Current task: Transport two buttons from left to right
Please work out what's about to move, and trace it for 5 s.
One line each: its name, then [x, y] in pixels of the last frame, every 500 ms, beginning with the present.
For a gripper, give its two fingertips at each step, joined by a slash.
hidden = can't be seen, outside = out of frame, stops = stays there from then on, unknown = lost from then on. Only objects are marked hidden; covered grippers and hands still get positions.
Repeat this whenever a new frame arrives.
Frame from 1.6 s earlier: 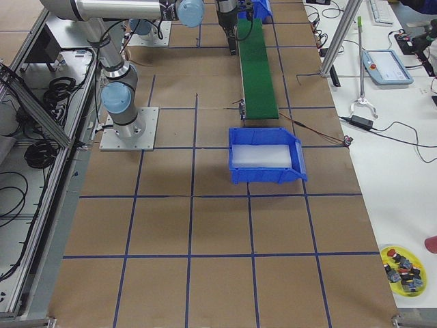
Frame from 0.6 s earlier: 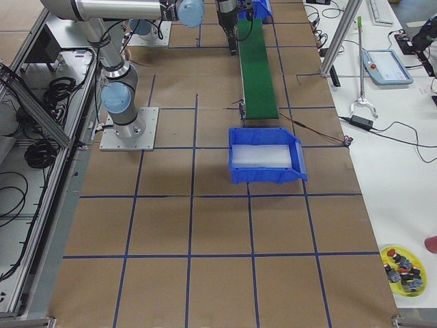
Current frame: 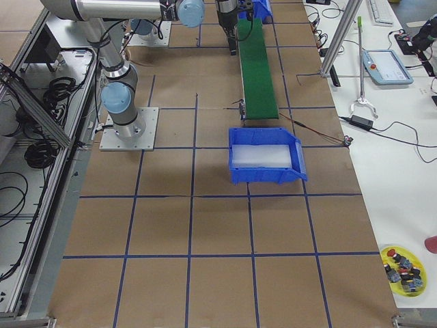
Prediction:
robot's left gripper: outside outside outside outside outside outside/[233, 2] [230, 2]/[231, 8] [231, 5]/[231, 12] [232, 7]/[232, 12] [234, 5]/[235, 8] outside

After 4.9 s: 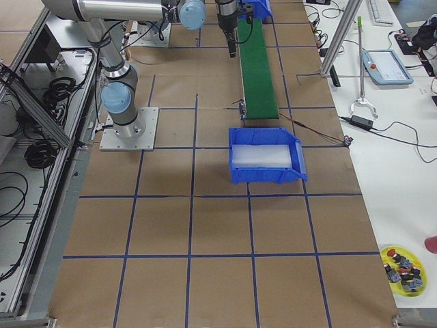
yellow-capped push button: hidden hidden hidden [254, 13] [253, 19] [253, 26] [252, 33] [252, 35] [253, 38] [253, 40] [253, 43]
robot's left gripper: outside outside outside [254, 14]/[254, 18] [253, 28]/[253, 32] [249, 30]/[250, 34] [252, 18]/[254, 26] outside/[255, 8] outside outside outside

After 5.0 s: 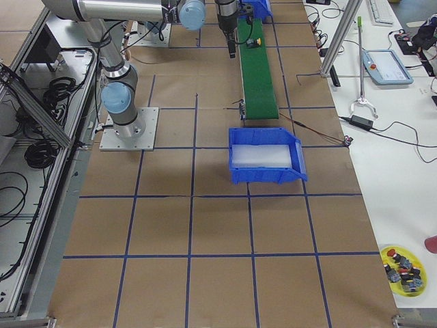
yellow-capped push button: [253, 43] [254, 45] [254, 48] [255, 50] [255, 52] [255, 55] [256, 57] [256, 60] [256, 63] [257, 65] [257, 67]
robot's left gripper: outside outside outside/[249, 7] [249, 3]/[249, 10] [249, 6]/[250, 11] [251, 3]/[252, 7] outside outside outside [254, 7]/[254, 10] [252, 18]/[252, 21]
robot's right gripper: [231, 44]/[233, 57] [231, 44]/[233, 58] [231, 44]/[233, 58] [231, 44]/[233, 58] [231, 44]/[233, 58] [231, 44]/[233, 58] [231, 44]/[233, 58] [230, 46]/[232, 60] [239, 50]/[242, 64] [243, 58]/[245, 72] [248, 63]/[250, 76]

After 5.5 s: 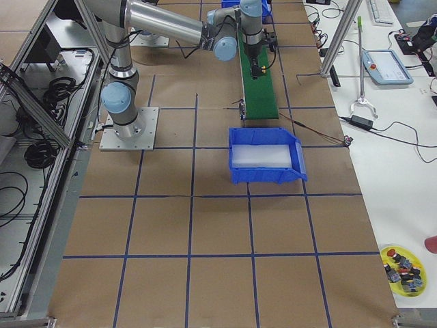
yellow-capped push button: [257, 71] [258, 74] [258, 77] [259, 79] [259, 82] [260, 85] [260, 87] [260, 89] [261, 91] [261, 102] [262, 117]
robot's left gripper: [251, 22]/[251, 26] [254, 10]/[254, 19] outside/[250, 1] outside outside outside stops
robot's right gripper: [253, 65]/[255, 79] [253, 65]/[255, 79] [253, 67]/[255, 81] [256, 71]/[258, 85] [259, 75]/[261, 88] [261, 78]/[263, 91] [260, 82]/[262, 96] [259, 84]/[261, 98] [259, 86]/[261, 98] [260, 88]/[261, 94] [265, 91]/[266, 98]

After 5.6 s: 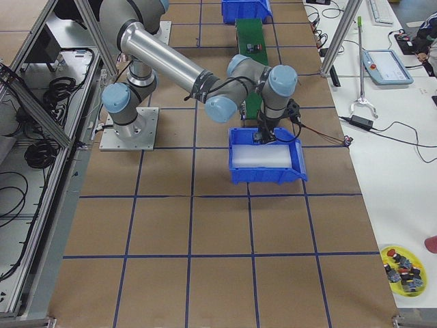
yellow-capped push button: [263, 137] [257, 144] [251, 151] [246, 158] stops
red-capped push button: [254, 48] [254, 50] [254, 52] [255, 54] [255, 56] [256, 58] [256, 59] hidden hidden hidden [257, 70]
robot's right gripper: [260, 136]/[263, 144] [253, 151]/[256, 159] [244, 153]/[247, 161] [243, 155]/[245, 163] [243, 149]/[247, 167] [244, 148]/[249, 166] [253, 136]/[258, 154] [255, 99]/[257, 116] [250, 68]/[250, 84] [249, 60]/[249, 75] [249, 60]/[249, 75]

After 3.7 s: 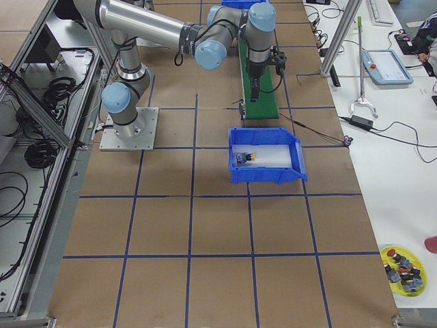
red-capped push button: hidden hidden hidden [257, 70] [258, 73] [258, 75] [258, 78] [258, 81] [259, 83] [259, 86] [260, 88]
robot's right gripper: [253, 84]/[253, 101] [249, 62]/[250, 77] [249, 60]/[249, 75] [249, 61]/[249, 75] [249, 61]/[249, 76] [248, 61]/[249, 76] [249, 64]/[249, 79] [253, 69]/[253, 84] [256, 70]/[257, 83] [258, 75]/[258, 89] [258, 82]/[259, 95]

